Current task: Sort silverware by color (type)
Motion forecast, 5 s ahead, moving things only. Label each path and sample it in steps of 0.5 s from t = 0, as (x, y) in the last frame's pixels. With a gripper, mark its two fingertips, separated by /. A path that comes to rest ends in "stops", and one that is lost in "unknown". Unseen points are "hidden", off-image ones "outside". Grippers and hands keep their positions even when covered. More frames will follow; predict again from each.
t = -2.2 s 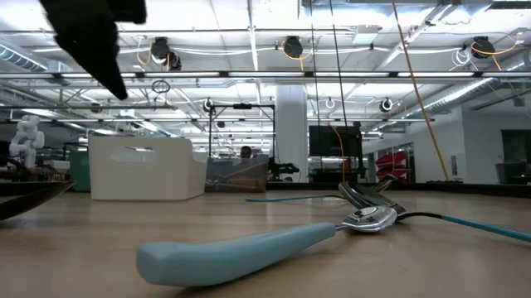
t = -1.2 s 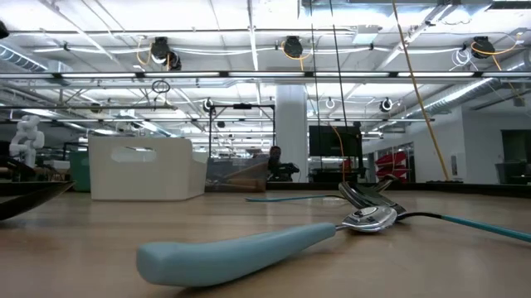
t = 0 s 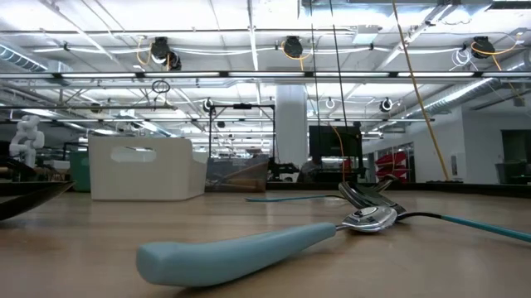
dark-handled metal spoon: (23, 201) (23, 201) (23, 201) (24, 201) (43, 186) (90, 109) (137, 33) (168, 10) (173, 6) (159, 24) (143, 55)
robot's left gripper: outside outside outside outside outside (42, 124)/(42, 124) (152, 30)/(152, 30) (195, 17)/(195, 17) (189, 4)/(189, 4) (166, 23)/(166, 23) (149, 55)/(150, 55)

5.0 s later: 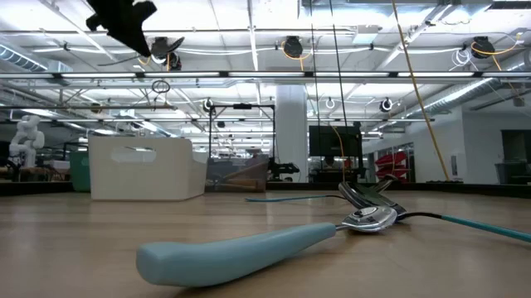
dark-handled metal spoon: (143, 55) (139, 96) (129, 125) (126, 145) (123, 160) (121, 169) hidden hidden hidden hidden hidden
robot's left gripper: (149, 55)/(150, 55) (142, 97)/(142, 97) (131, 123)/(131, 123) (128, 141)/(128, 141) (124, 155)/(124, 155) (121, 166)/(121, 166) (118, 164)/(121, 167) (127, 151)/(131, 154) (159, 119)/(163, 121) (183, 86)/(187, 87) (194, 25)/(197, 20)

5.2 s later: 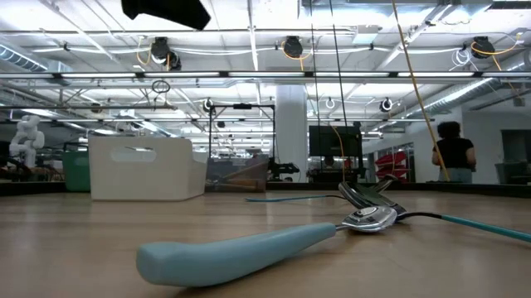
spoon with thick light blue handle: (267, 246) (267, 246) (267, 246) (267, 246) (267, 246) (267, 246) (267, 246) (267, 246) (267, 245) (267, 241) (284, 238)
robot's left gripper: (205, 28)/(208, 23) (244, 22)/(249, 15) outside outside (175, 14)/outside (325, 67)/(356, 50) (340, 94)/(373, 77) (297, 119)/(321, 113) (306, 187)/(331, 190) (308, 218)/(331, 226) (313, 243)/(331, 252)
robot's right gripper: outside outside outside outside/(453, 14) (472, 21)/(457, 45) (471, 20)/(457, 44) (501, 11)/(479, 39) stops

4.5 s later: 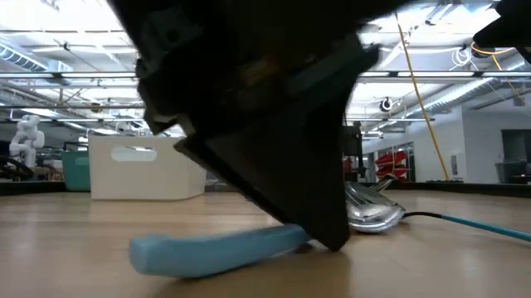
spoon with thick light blue handle: (267, 241) (284, 238) (258, 134) (228, 30) hidden hidden hidden hidden hidden (163, 38) (171, 88)
robot's left gripper: (308, 218)/(331, 226) (313, 243)/(331, 252) (283, 205)/(285, 207) (258, 21)/(259, 21) outside outside outside outside outside (174, 18)/(174, 18) (186, 85)/(187, 84)
robot's right gripper: (504, 13)/(481, 41) (504, 13)/(482, 41) (505, 15)/(482, 42) (504, 24)/(482, 50) outside/(457, 11) outside outside outside outside outside outside

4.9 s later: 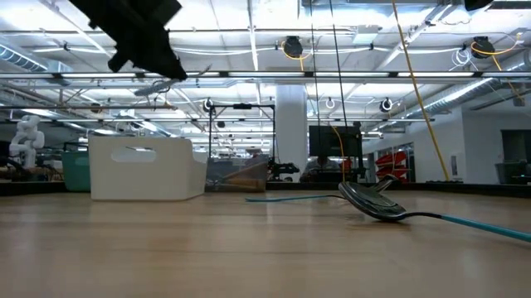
spoon with thick light blue handle: (171, 82) (171, 111) (163, 143) (159, 170) hidden hidden hidden hidden hidden hidden hidden
robot's left gripper: (185, 78)/(185, 77) (182, 107)/(183, 107) (177, 139)/(178, 138) (173, 163)/(174, 163) (160, 170)/(161, 170) (157, 173)/(161, 173) (166, 162)/(174, 161) (185, 102)/(192, 100) (165, 80)/(171, 78) (173, 83)/(177, 80) (169, 84)/(174, 79)
robot's right gripper: outside outside outside outside outside outside outside outside/(406, 0) (431, 8)/(419, 33) (429, 104)/(421, 124) (421, 178)/(422, 181)

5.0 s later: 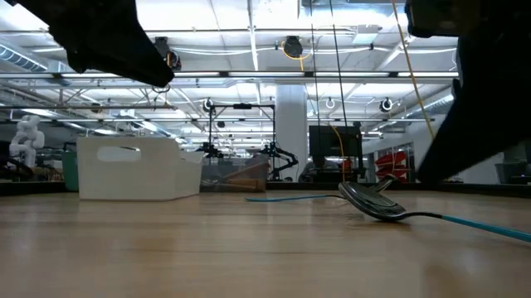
spoon with thin teal handle: (438, 216) (433, 216) (432, 215) (428, 211) (421, 166) (411, 63) (407, 15) (417, 5) hidden hidden (459, 1)
robot's left gripper: (169, 84)/(174, 79) (163, 84)/(166, 78) (163, 84)/(167, 79) (163, 84)/(167, 79) (163, 84)/(167, 79) (180, 78)/(185, 72) (214, 53)/(222, 41) (300, 27)/(333, 8) (354, 46)/(406, 28) (396, 6)/outside outside
robot's right gripper: (421, 178)/(422, 181) (448, 236)/(448, 224) (413, 217)/(417, 206) (417, 224)/(418, 223) (395, 170)/(395, 170) (354, 23)/(355, 23) outside outside outside outside outside

